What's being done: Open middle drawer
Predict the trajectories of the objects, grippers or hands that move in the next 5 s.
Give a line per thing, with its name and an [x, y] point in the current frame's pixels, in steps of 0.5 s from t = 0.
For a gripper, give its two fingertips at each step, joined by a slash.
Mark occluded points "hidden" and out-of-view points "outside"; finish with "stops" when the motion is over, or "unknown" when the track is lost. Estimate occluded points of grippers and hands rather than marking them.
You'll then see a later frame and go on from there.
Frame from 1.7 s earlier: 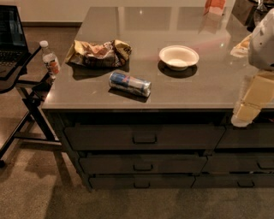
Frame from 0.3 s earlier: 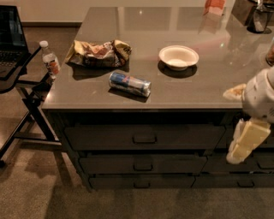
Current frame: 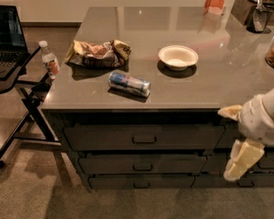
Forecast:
robot gripper: [218, 112]/[228, 178] [207, 128]/[216, 192] [200, 135]/[207, 196] [193, 139]/[199, 196] [185, 146]/[187, 198] [182, 150]/[181, 201] [181, 150]/[177, 200] [182, 149]/[174, 198] [179, 149]/[172, 196] [177, 150]/[169, 195] [178, 151]/[169, 194]

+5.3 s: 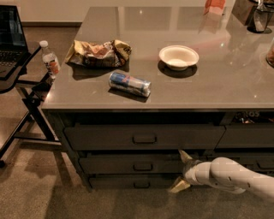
robot gripper: [179, 150]/[170, 191] [180, 149]/[169, 187] [179, 149]/[168, 183] [179, 149]/[167, 181] [179, 149]/[168, 181] [178, 149]/[168, 179] [173, 150]/[167, 169] [171, 152]/[167, 166] [169, 156]/[167, 169] [169, 159]/[166, 172] [170, 160]/[167, 174]

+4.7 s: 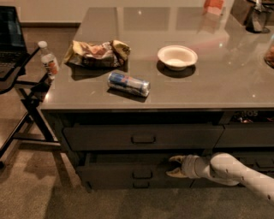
dark gray drawer: [141, 168] [142, 168] [142, 168] [142, 168] [142, 169] [142, 171] [142, 173] stops
robot gripper: [169, 160]/[166, 173] [170, 161]/[167, 174] [170, 160]/[167, 174] [170, 160]/[168, 174] [171, 163]/[169, 177] [172, 166]/[170, 180] [172, 170]/[170, 183] stops

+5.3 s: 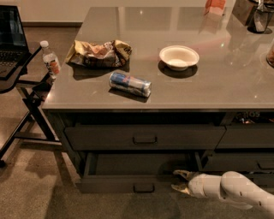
dark gray drawer: [143, 175] [143, 176] [142, 178] [142, 180] [142, 181] [142, 180] [142, 178] [142, 179] [143, 184] [143, 186] [143, 190]
robot gripper: [173, 172]/[172, 186] [174, 175]/[172, 188] [175, 179]/[173, 193] [175, 181]/[174, 196] [176, 184]/[174, 199] [176, 182]/[174, 197] [177, 176]/[174, 196] [177, 179]/[175, 195] [179, 187]/[177, 202] [180, 194]/[178, 209] [180, 202]/[179, 217]

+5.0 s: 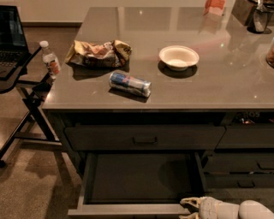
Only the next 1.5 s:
robot gripper: [180, 202]/[179, 217] [180, 199]/[179, 217] [180, 196]/[178, 217] [180, 194]/[178, 217]

